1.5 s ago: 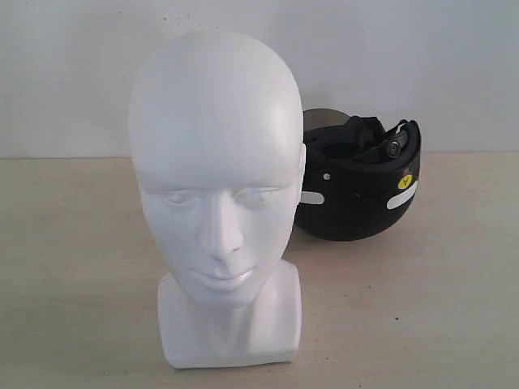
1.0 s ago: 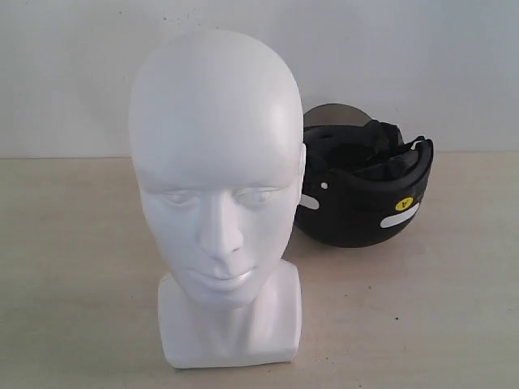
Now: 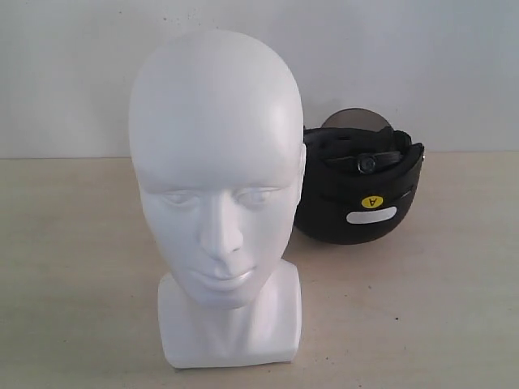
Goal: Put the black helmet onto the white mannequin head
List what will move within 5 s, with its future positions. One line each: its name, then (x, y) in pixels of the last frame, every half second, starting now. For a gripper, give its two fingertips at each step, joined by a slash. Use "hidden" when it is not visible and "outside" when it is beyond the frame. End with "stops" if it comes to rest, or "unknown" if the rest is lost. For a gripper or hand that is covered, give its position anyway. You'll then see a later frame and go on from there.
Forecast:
black helmet with tinted visor: (354, 178) (353, 178) (351, 178) (351, 178) (352, 179) (351, 178) (358, 180) (386, 186) (436, 192) (426, 227) (427, 217)
black robot gripper: outside outside outside outside (424, 130)/(473, 144) (384, 127)/(423, 142) (400, 157)/(430, 169) (437, 169)/(459, 172) (481, 172)/(508, 174) (456, 199)/(483, 194) (432, 196)/(456, 194)

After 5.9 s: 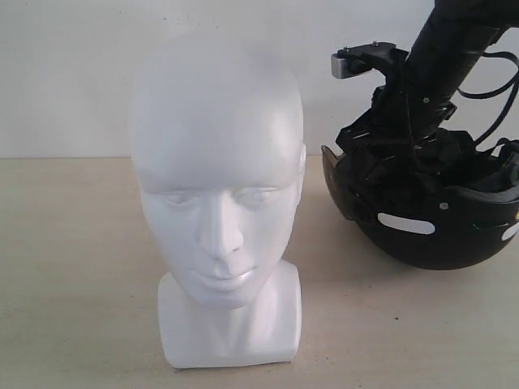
black helmet with tinted visor: (428, 199) (427, 204) (425, 208) (425, 219) (437, 246) (444, 269) (443, 284) (442, 300) (458, 303) (473, 300) (470, 297)
black robot gripper: (389, 190)/(410, 193) (389, 195)/(412, 197) (389, 200)/(414, 200) (400, 208)/(427, 210) (444, 235)/(472, 238) (470, 242)/(502, 247) (469, 219)/(511, 227) (469, 196)/(517, 207) outside outside outside

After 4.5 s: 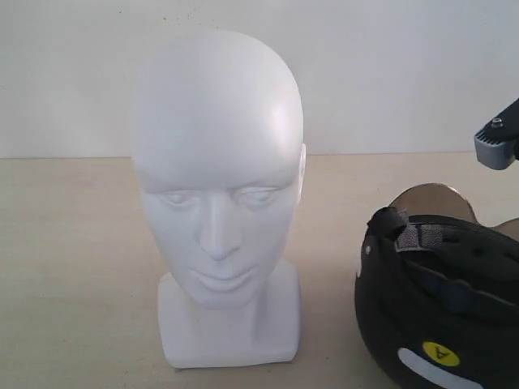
black helmet with tinted visor: (473, 300) (470, 297) (468, 295) (468, 295) (465, 294) (464, 289) (463, 285) (459, 288) stops
black robot gripper: outside outside (499, 274)/(517, 289) (499, 300)/(517, 312) (452, 323)/(484, 341) (422, 355)/(462, 367) (418, 373)/(461, 380) (438, 365)/(478, 376) (458, 357)/(495, 373) stops

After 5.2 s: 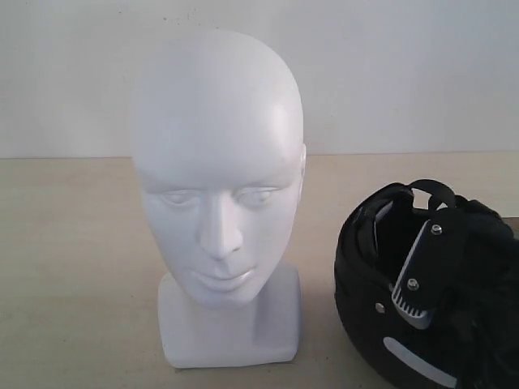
black helmet with tinted visor: (453, 292) (460, 292) (469, 289) (477, 285) (458, 288) (459, 260) (460, 232) (466, 184) (472, 130) (479, 76) (469, 26)
black robot gripper: (458, 357)/(495, 373) (470, 374)/(503, 386) (469, 370)/(503, 378) (451, 353)/(489, 354) (414, 332)/(454, 328) (423, 234)/(467, 262) (432, 136)/(480, 196) outside outside outside outside

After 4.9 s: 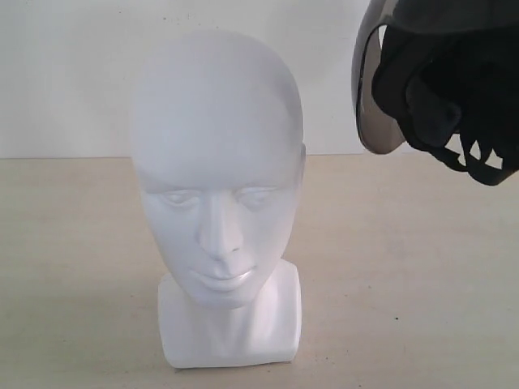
black helmet with tinted visor: (480, 31) (427, 9) (342, 0) (269, 0) (215, 0) (174, 0) (143, 0) (147, 0) (148, 0) (151, 0) (166, 1)
black robot gripper: outside outside outside outside outside outside outside (239, 0)/(243, 0) (247, 0)/(251, 0) (259, 0)/(263, 0) (272, 0)/(276, 0)

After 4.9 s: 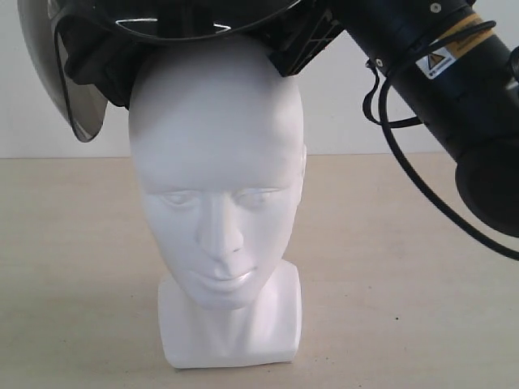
black helmet with tinted visor: (166, 0) (164, 4) (164, 5) (178, 11) (187, 17) (204, 58) (204, 76) (211, 88) (215, 93) (211, 95) (201, 101)
black robot gripper: (272, 0)/(276, 0) (274, 0)/(277, 0) (275, 0)/(279, 1) (290, 0)/(294, 6) (300, 0)/(304, 8) (319, 0)/(318, 55) (314, 0)/(317, 68) (321, 21)/(326, 90) (326, 33)/(332, 102) (331, 43)/(328, 124) (332, 69)/(326, 146)

